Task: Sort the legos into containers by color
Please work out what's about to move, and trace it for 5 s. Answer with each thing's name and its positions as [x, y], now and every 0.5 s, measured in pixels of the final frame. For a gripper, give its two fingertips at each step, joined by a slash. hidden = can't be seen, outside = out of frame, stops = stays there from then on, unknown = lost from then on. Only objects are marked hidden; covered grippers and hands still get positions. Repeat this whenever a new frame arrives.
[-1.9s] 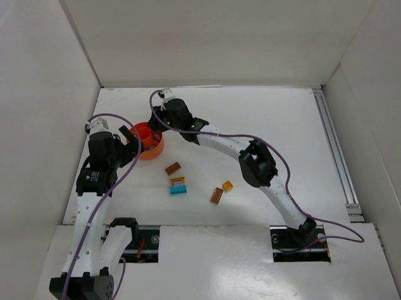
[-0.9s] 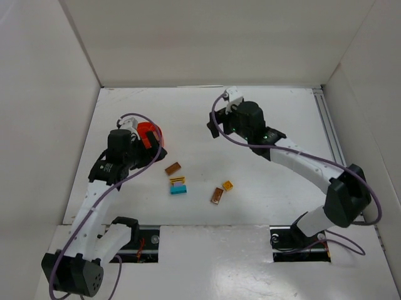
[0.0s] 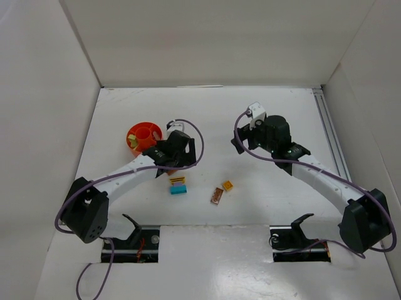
robot's left gripper: [172, 160]/[192, 159] [167, 162]/[186, 162] [167, 165]/[185, 165] [172, 168]/[188, 167] [174, 171]/[181, 169] [174, 170]/[180, 168] [169, 138]/[175, 136] [132, 122]/[138, 118] [138, 127]/[143, 123] [137, 132]/[143, 129] [137, 134]/[145, 128]
robot's right gripper: [232, 140]/[249, 129] [231, 145]/[247, 134] [231, 147]/[247, 136] [231, 146]/[247, 136] [231, 146]/[247, 136] [233, 144]/[249, 134] [237, 142]/[255, 131] [238, 143]/[255, 133] stops

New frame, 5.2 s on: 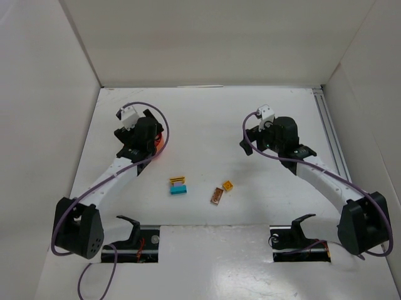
robot's left gripper: [132, 135]/[151, 122] [126, 130]/[146, 116] [124, 134]/[143, 119] [127, 138]/[145, 123] [133, 148]/[151, 134] [143, 160]/[161, 148] [150, 161]/[169, 151] [149, 161]/[169, 151] [147, 164]/[167, 153] [144, 167]/[164, 155] [144, 169]/[163, 157]
robot's right gripper: [240, 143]/[257, 133] [244, 144]/[261, 133] [249, 148]/[268, 138] [253, 157]/[272, 148] [246, 171]/[265, 163] [234, 187]/[252, 178] [225, 190]/[240, 180] [228, 192]/[239, 184] [225, 185]/[230, 181] [218, 183]/[229, 175] [219, 183]/[228, 177]

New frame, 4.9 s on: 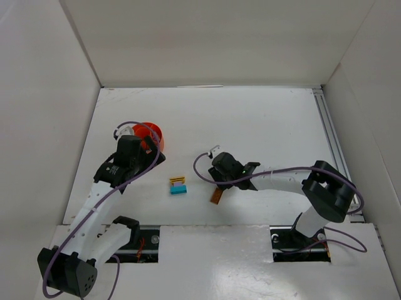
small yellow-orange square lego: hidden hidden hidden [204, 173] [202, 171] [200, 164] [199, 162] [196, 161] hidden hidden hidden
robot's left gripper: [144, 168]/[163, 156] [145, 169]/[165, 158] [176, 162]/[191, 158] [193, 167]/[206, 166] [195, 168]/[205, 165] [200, 168]/[203, 167] [198, 166]/[201, 165] [195, 161]/[198, 160] [161, 126]/[165, 124] [138, 127]/[141, 125] [136, 127]/[140, 125]
robot's right gripper: [219, 183]/[228, 177] [218, 181]/[226, 176] [206, 178]/[210, 168] [201, 178]/[203, 166] [198, 176]/[201, 164] [195, 171]/[198, 159] [193, 171]/[197, 159] [195, 175]/[203, 151] [218, 163]/[234, 145] [234, 159]/[251, 144] [237, 157]/[254, 143]

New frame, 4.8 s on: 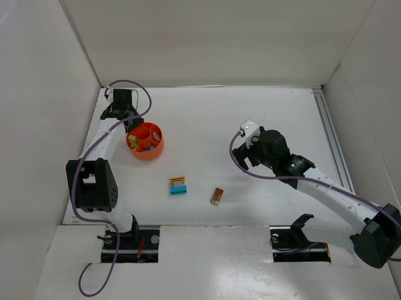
brown lego plate: [217, 196] [217, 196] [217, 196] [217, 196] [217, 196] [217, 196] [215, 185] [214, 174] hidden hidden [180, 137]
robot's left gripper: [135, 126]/[138, 123] [138, 127]/[142, 125] [134, 126]/[144, 121] [129, 117]/[149, 105] [146, 152]/[167, 141] [144, 154]/[164, 144] [149, 156]/[170, 148] [186, 163]/[200, 164] [207, 171]/[213, 174] [211, 170]/[213, 171] [181, 139]/[183, 138]
robot's right gripper: [236, 158]/[253, 143] [236, 158]/[253, 143] [236, 159]/[252, 144] [230, 170]/[246, 158] [211, 188]/[231, 187] [210, 195]/[223, 196] [214, 197]/[221, 196] [212, 179]/[217, 171] [208, 178]/[212, 169] [208, 174]/[213, 165] [218, 167]/[235, 150]

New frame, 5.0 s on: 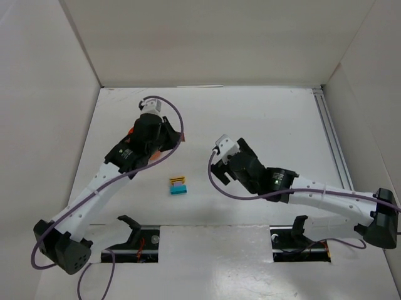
brown lego plate: [180, 137] hidden hidden [145, 135] [145, 135] [145, 135] [145, 135] [145, 135] [145, 135] hidden hidden
yellow lego with black stripes: [177, 180] [177, 180] [177, 180] [177, 180] [177, 180] hidden hidden hidden hidden hidden [188, 180]
small lilac lego: [178, 184] [178, 184] [178, 184] [178, 184] [178, 184] hidden hidden hidden hidden hidden [195, 182]
teal lego brick: [179, 189] [179, 189] [179, 189] [179, 189] [179, 189] hidden hidden hidden hidden hidden [200, 185]
robot's left gripper: [176, 137]/[179, 136] [136, 132]/[138, 130] [137, 133]/[142, 131] [130, 137]/[149, 125] [124, 142]/[144, 127] [122, 151]/[142, 136] [124, 155]/[144, 141] [123, 155]/[144, 142] [123, 156]/[145, 144] [163, 165]/[179, 164] [181, 166]/[186, 173]
robot's right gripper: [220, 166]/[238, 149] [242, 157]/[262, 146] [247, 159]/[266, 148] [234, 170]/[249, 154] [196, 191]/[215, 180] [174, 196]/[195, 192] [173, 195]/[194, 191] [171, 192]/[189, 190] [179, 188]/[195, 187] [205, 186]/[216, 170] [201, 193]/[204, 173]

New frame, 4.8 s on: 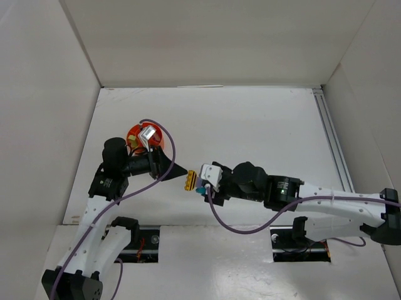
yellow lego with black stripes: [190, 180] [184, 180] [182, 180] [182, 177] [175, 168] [166, 164] [172, 169] [179, 172] [184, 171] [187, 169] [187, 169]
small lilac lego: [197, 182] [191, 182] [188, 182] [189, 176] [181, 165] [171, 161] [176, 167] [184, 170] hidden hidden hidden
teal lego brick: [202, 186] [196, 184] hidden [217, 166] [218, 161] [219, 153] [230, 145] [238, 143] [233, 151] [222, 162] [209, 167]
robot's left gripper: [179, 166]/[187, 170] [182, 171]/[187, 176] [183, 172]/[185, 174] [183, 172]/[185, 173] [169, 151]/[173, 151] [159, 160]/[165, 157] [169, 163]/[174, 161] [176, 167]/[182, 165] [175, 168]/[186, 164] [180, 154]/[197, 150] [202, 156]/[210, 160]
robot's right gripper: [201, 192]/[206, 173] [197, 189]/[200, 169] [194, 189]/[197, 169] [214, 174]/[220, 156] [218, 168]/[225, 152] [219, 159]/[228, 144] [225, 153]/[237, 139] [235, 153]/[247, 140] [232, 156]/[243, 142] [220, 174]/[225, 156] [209, 176]/[211, 157]

